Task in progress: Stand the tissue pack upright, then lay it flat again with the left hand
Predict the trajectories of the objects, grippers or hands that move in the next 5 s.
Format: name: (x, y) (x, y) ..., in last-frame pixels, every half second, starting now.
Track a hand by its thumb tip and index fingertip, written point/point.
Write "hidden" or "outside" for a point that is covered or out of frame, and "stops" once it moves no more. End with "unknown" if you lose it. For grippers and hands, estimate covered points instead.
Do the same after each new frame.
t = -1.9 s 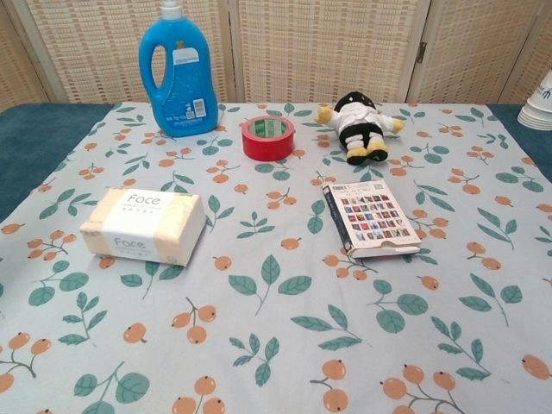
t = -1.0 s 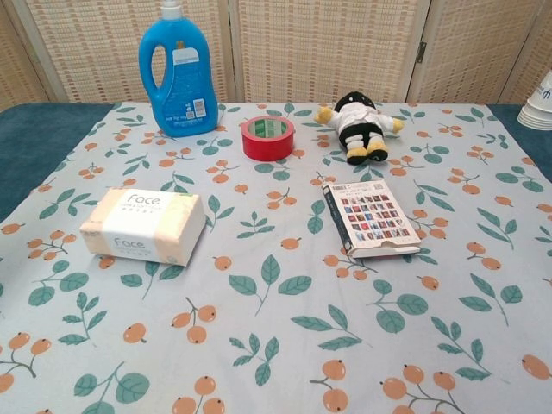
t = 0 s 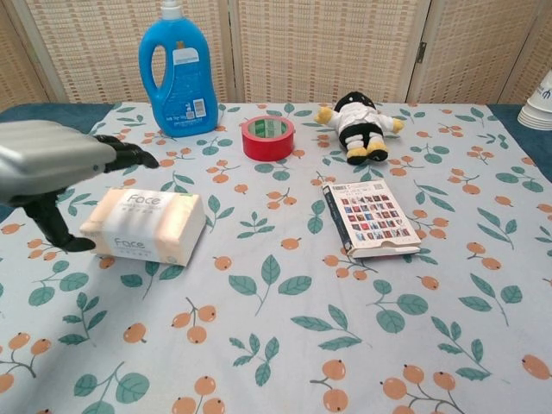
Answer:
peach and white tissue pack: (144, 226) (144, 226) (144, 226) (144, 226) (145, 225) (159, 203) (218, 116) (153, 114) (172, 175) (171, 190) (169, 195)
left robot hand: (93, 245)/(157, 166) (141, 248)/(200, 173) (145, 249)/(204, 183) (152, 253)/(209, 191) (152, 251)/(205, 195) (167, 222)/(207, 170) (228, 122)/(231, 52) (155, 111)/(126, 53) (172, 176)/(155, 117) (170, 191)/(158, 132) (170, 197)/(155, 129)

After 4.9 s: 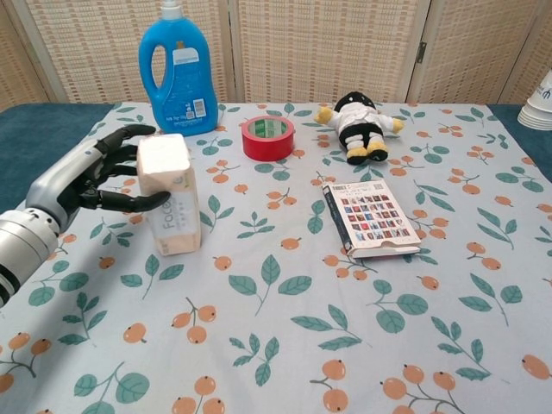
peach and white tissue pack: (170, 194) (167, 198) (166, 198) (166, 198) (166, 198) (166, 198) (166, 198) (166, 198) (163, 199) (175, 178) (215, 127)
left robot hand: (169, 196)/(155, 130) (173, 202)/(154, 122) (139, 181)/(121, 95) (102, 148)/(96, 50) (127, 162)/(145, 77) (175, 165)/(201, 86) (174, 188)/(199, 111) (168, 195)/(187, 122) (156, 195)/(177, 133) (164, 174)/(181, 119) (197, 127)/(200, 74)

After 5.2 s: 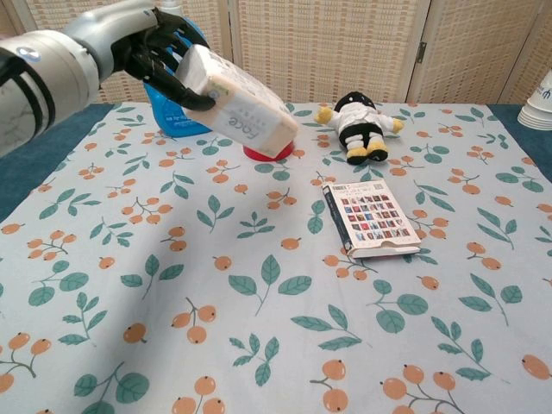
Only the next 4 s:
peach and white tissue pack: (238, 103) (211, 135) (204, 163) (194, 179) (190, 195) (191, 206) stops
left robot hand: (214, 103)/(209, 52) (178, 150)/(168, 101) (173, 180)/(166, 130) (165, 197)/(159, 149) (162, 212)/(154, 165) (164, 231)/(143, 161) (152, 200)/(130, 122) (72, 157)/(70, 86) (0, 181)/(17, 110)

